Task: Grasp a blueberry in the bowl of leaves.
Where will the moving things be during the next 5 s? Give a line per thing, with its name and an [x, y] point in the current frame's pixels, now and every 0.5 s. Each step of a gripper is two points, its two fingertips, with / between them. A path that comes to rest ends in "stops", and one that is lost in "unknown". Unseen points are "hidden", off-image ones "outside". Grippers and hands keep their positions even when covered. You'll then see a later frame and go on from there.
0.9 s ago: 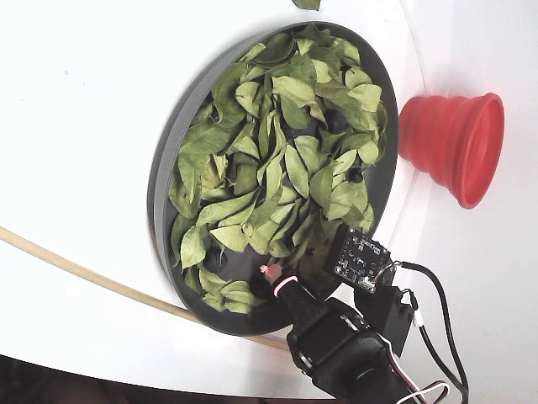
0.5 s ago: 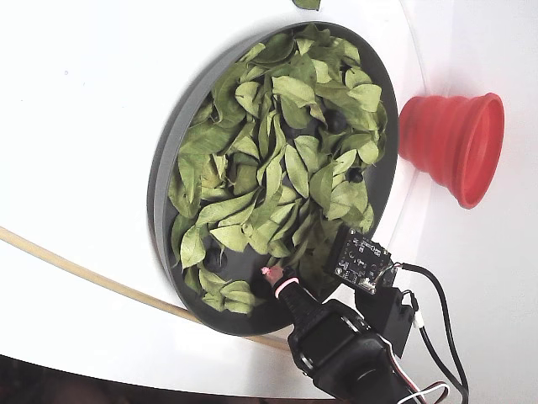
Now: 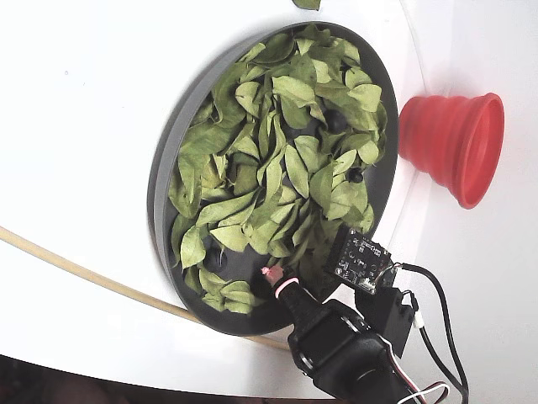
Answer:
gripper: [295, 285]/[286, 276] [294, 288]/[284, 279] [290, 286]/[280, 276] [277, 285]/[267, 275] [271, 288]/[263, 281] [261, 298]/[258, 295] [259, 301]/[258, 300] [276, 291]/[276, 290] [292, 281]/[291, 280] [284, 284]/[276, 277] [265, 294]/[257, 288]

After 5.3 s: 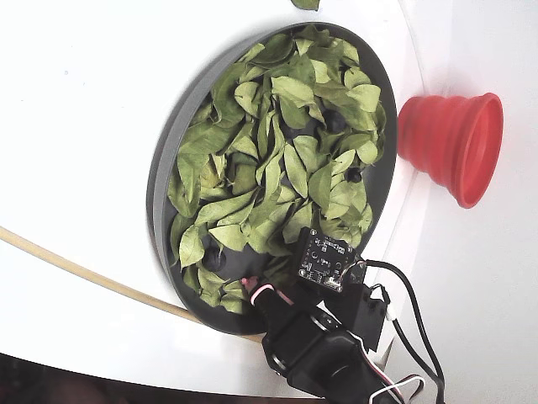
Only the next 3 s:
small green leaf: [237, 290] [240, 290] [241, 289] [237, 291] [231, 293] [229, 293] [226, 293]
gripper: [268, 292]/[264, 290] [269, 290]/[269, 290] [281, 277]/[281, 277] [299, 271]/[299, 271] [285, 282]/[278, 278] [275, 284]/[268, 280] [260, 291]/[254, 287]

